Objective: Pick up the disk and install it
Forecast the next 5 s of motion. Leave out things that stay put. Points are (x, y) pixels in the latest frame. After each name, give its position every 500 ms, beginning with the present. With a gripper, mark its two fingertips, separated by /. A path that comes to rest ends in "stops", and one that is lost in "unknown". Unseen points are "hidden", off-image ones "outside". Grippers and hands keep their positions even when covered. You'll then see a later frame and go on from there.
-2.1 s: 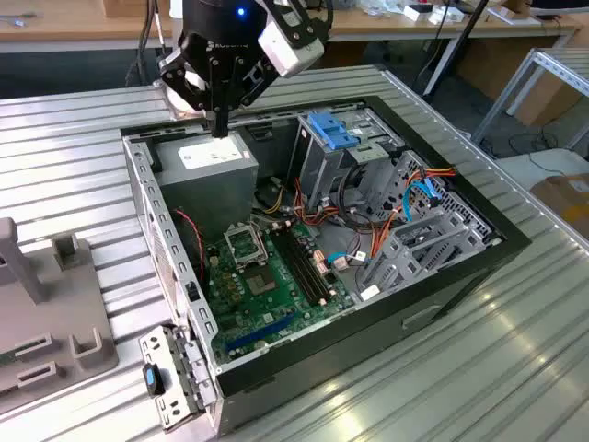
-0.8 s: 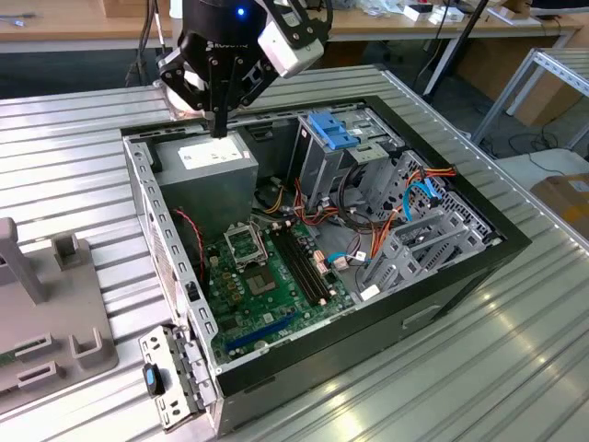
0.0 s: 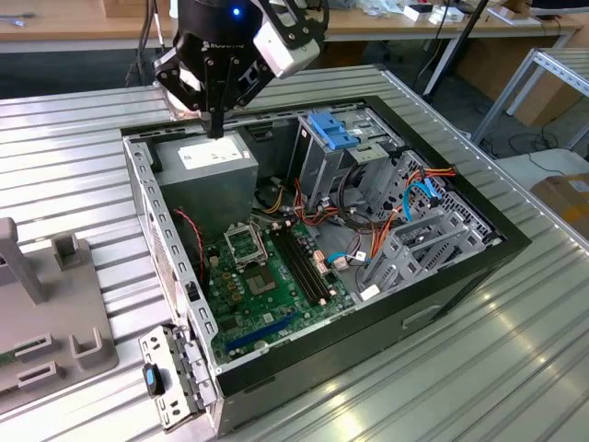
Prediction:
gripper: (213, 135)/(213, 135) (207, 136)/(207, 136) (199, 137)/(199, 138) (190, 139)/(189, 139) (180, 141)/(180, 141) (176, 142)/(175, 142) (174, 142)/(174, 142) (173, 142)/(173, 142) (171, 143)/(170, 143) (167, 143)/(167, 143) (160, 144)/(159, 145)

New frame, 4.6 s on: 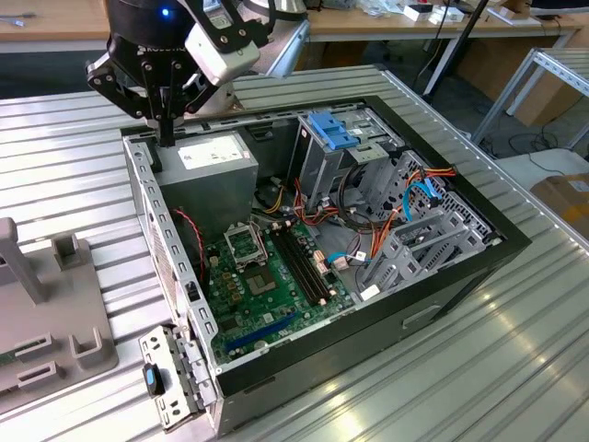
gripper: (166, 143)/(166, 143) (158, 145)/(158, 145) (153, 146)/(152, 146) (151, 146)/(151, 146) (148, 147)/(148, 147) (143, 148)/(142, 148) (142, 148)/(142, 148) (141, 148)/(140, 148) (136, 149)/(135, 149) (132, 150)/(131, 150) (122, 151)/(122, 151)

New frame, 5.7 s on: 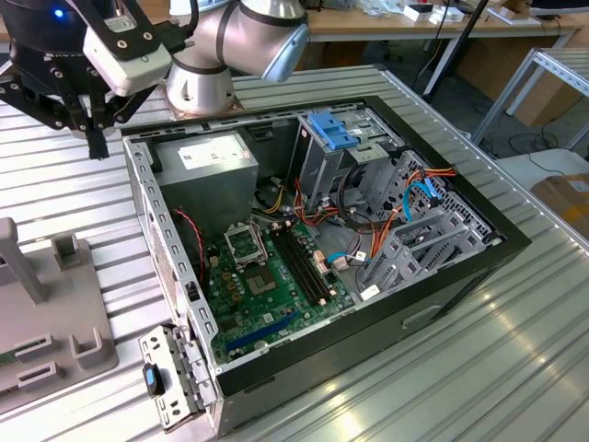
gripper: (97, 156)/(97, 156) (83, 158)/(82, 158) (72, 160)/(71, 160) (62, 162)/(61, 162) (47, 165)/(46, 165) (40, 166)/(39, 166) (33, 168)/(32, 168) (14, 171)/(14, 171) stops

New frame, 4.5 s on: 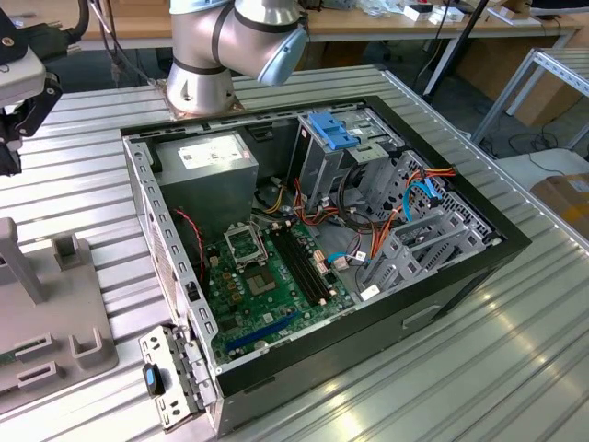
gripper: (12, 171)/(11, 171) (11, 172)/(10, 172) (7, 172)/(6, 172) (6, 172)/(6, 173) outside outside outside outside outside outside outside

